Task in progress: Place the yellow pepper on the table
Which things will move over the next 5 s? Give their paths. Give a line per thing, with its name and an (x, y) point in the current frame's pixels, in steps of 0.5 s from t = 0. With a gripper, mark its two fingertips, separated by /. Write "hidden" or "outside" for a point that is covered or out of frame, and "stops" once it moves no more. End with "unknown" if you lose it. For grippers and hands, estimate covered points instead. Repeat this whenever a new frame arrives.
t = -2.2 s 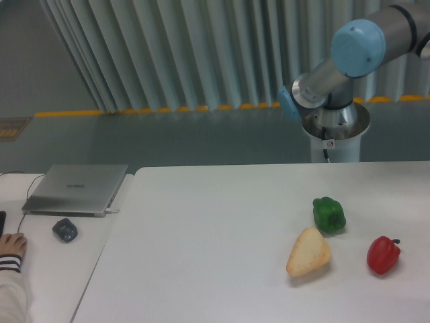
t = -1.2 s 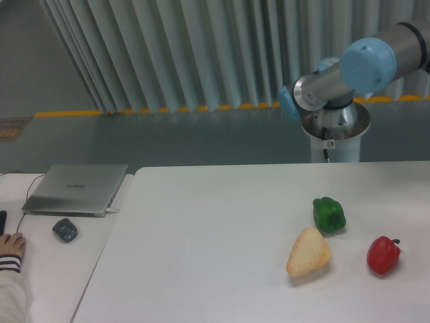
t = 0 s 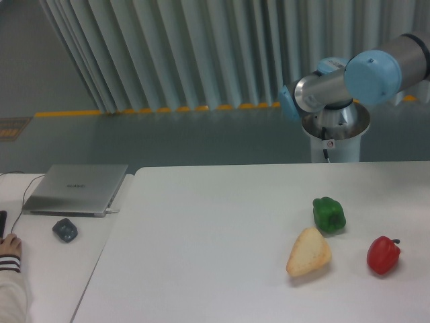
yellow bell pepper: hidden hidden hidden hidden hidden hidden (416, 266) (396, 283) (383, 293) (378, 296) (375, 298)
gripper: outside outside outside outside outside outside outside/(417, 249) (410, 290)/(389, 281) (396, 295)/(377, 287) (394, 298)/(373, 288) (400, 301)/(363, 284)

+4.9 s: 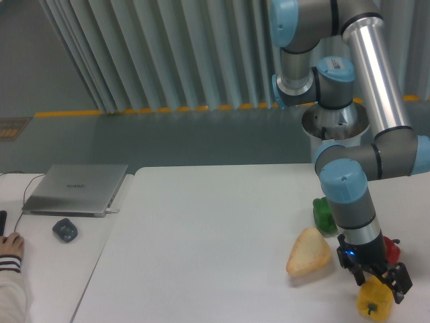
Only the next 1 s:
gripper: (400, 301)/(363, 284) (402, 291)/(368, 273) (389, 251)/(370, 221)

